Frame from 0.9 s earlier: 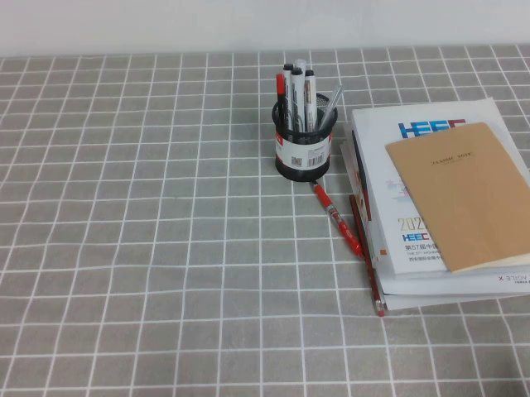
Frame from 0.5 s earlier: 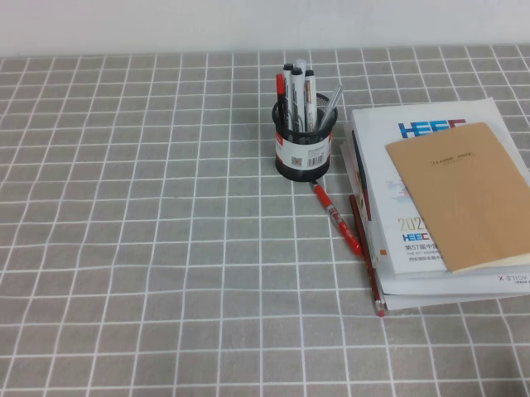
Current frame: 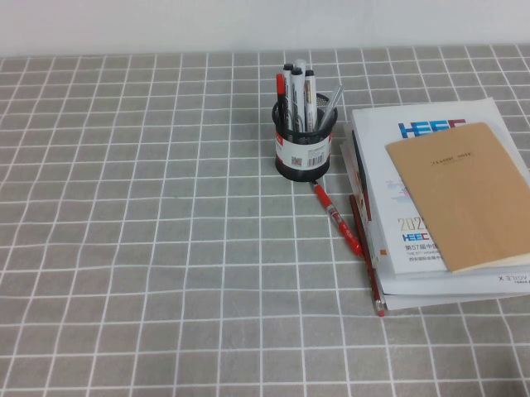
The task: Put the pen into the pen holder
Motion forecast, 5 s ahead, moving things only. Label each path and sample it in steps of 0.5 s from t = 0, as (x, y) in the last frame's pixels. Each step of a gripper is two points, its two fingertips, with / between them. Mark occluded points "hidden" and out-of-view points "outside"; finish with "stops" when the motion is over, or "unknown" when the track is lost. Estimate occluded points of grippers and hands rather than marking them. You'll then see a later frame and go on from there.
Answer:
red pen: (337, 219) (337, 219) (337, 219) (337, 219) (337, 219) (337, 219) (337, 219) (337, 219) (327, 218) (292, 198) (263, 172)
robot's right gripper: outside outside outside outside (504, 266)/(504, 266) (371, 190)/(371, 190) (319, 207)/(338, 196) (329, 220)/(347, 208) (332, 228)/(338, 224) (275, 203)/(280, 201) (293, 137)/(299, 136)

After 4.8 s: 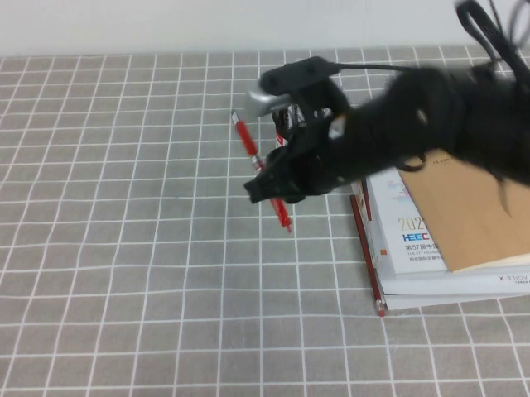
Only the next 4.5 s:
red pen: (263, 172) hidden hidden hidden (317, 123) stops
robot's right gripper: (265, 183)/(270, 181) (303, 61)/(309, 59) (296, 77)/(306, 75) (303, 61)/(313, 59) (395, 72)/(395, 72) (498, 190)/(498, 190) outside outside outside outside

